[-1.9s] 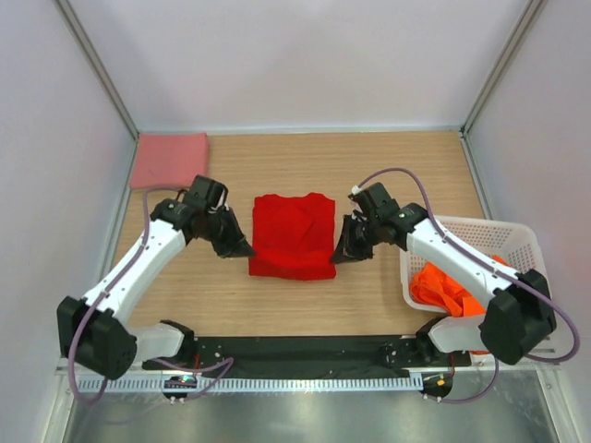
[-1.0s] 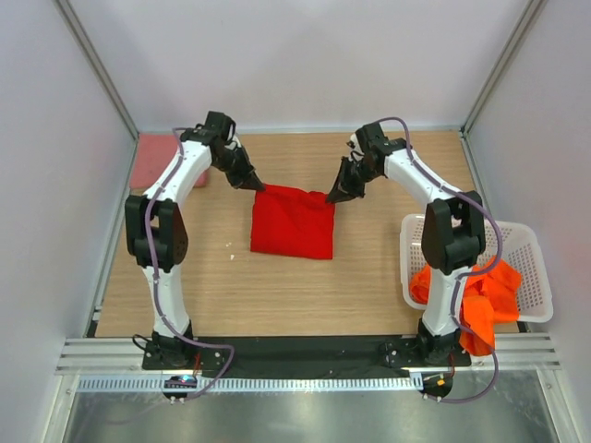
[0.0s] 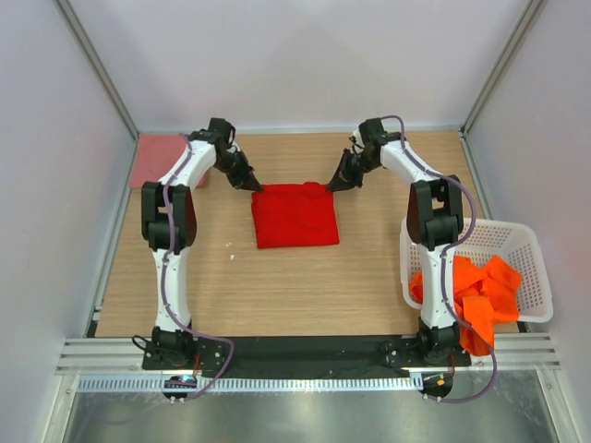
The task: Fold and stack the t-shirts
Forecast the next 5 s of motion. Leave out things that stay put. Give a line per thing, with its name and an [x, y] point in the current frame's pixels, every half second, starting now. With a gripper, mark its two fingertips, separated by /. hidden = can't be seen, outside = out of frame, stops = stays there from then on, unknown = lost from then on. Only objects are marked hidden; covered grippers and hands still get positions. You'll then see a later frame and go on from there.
red t-shirt: [295, 215] [291, 212] [286, 210] [286, 210] [285, 213] [283, 218] stops
robot's left gripper: [263, 190]/[263, 190] [257, 185]/[257, 185] [241, 187]/[249, 180] [261, 186]/[263, 185] [262, 231]/[262, 231] [257, 251]/[257, 251] [258, 252]/[258, 252] [255, 245]/[259, 241] [251, 199]/[253, 197] [249, 213]/[250, 212] [230, 200]/[243, 191]
robot's right gripper: [328, 191]/[328, 191] [325, 185]/[325, 186] [313, 170]/[320, 177] [312, 189]/[319, 194] [316, 208]/[319, 211] [306, 188]/[309, 191] [294, 186]/[294, 187] [292, 175]/[294, 177] [304, 173]/[307, 176] [314, 228]/[314, 228] [324, 231]/[329, 235]

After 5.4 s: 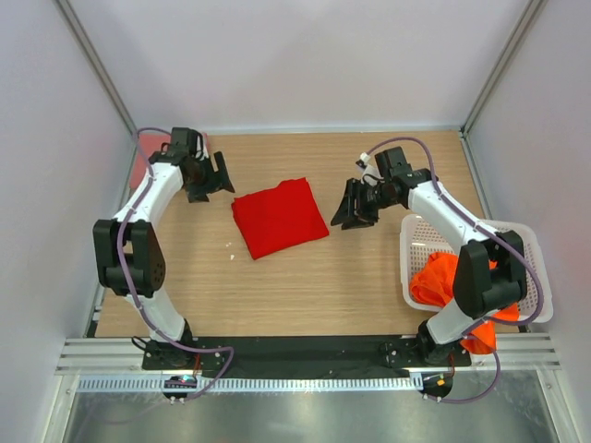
red t-shirt: [281, 218] [281, 218] [281, 218] [281, 218] [266, 213] [228, 202] [198, 178] [178, 163] [178, 159] stops
robot's left gripper: [210, 199]/[233, 190] [225, 217]/[243, 209] [232, 214]/[246, 208] [243, 208]/[244, 208] [232, 203]/[232, 203] [204, 175]/[205, 175] [182, 145]/[182, 145] [170, 129]/[171, 129] [169, 124]/[169, 124] [169, 121]/[170, 121] [166, 120]/[166, 120]
robot's right gripper: [332, 224]/[342, 227] [336, 232]/[346, 235] [337, 236]/[347, 239] [336, 236]/[347, 240] [332, 243]/[343, 246] [323, 246]/[334, 249] [321, 251]/[331, 255] stops

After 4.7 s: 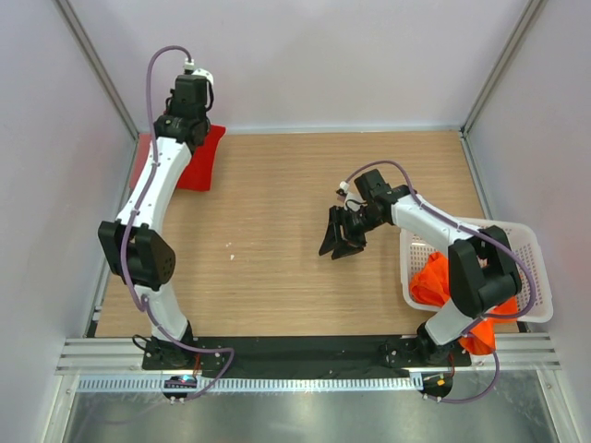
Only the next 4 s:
red t-shirt: [182, 157] [178, 155] [174, 154] [171, 155] [167, 157] stops
robot's left gripper: [169, 121]/[170, 122] [162, 118]/[163, 119] [161, 116]/[161, 116] [152, 115]/[153, 115] [151, 123]/[151, 123] [144, 133]/[148, 133] [122, 127]/[146, 123] [177, 144]/[208, 138] [240, 240]/[265, 231]
robot's right gripper: [320, 254]/[331, 257] [320, 254]/[331, 258] [320, 255]/[331, 259] [319, 252]/[330, 256] [319, 251]/[331, 255] [317, 247]/[329, 251] [315, 237]/[328, 241] [318, 234]/[332, 239] [328, 259]/[346, 270]

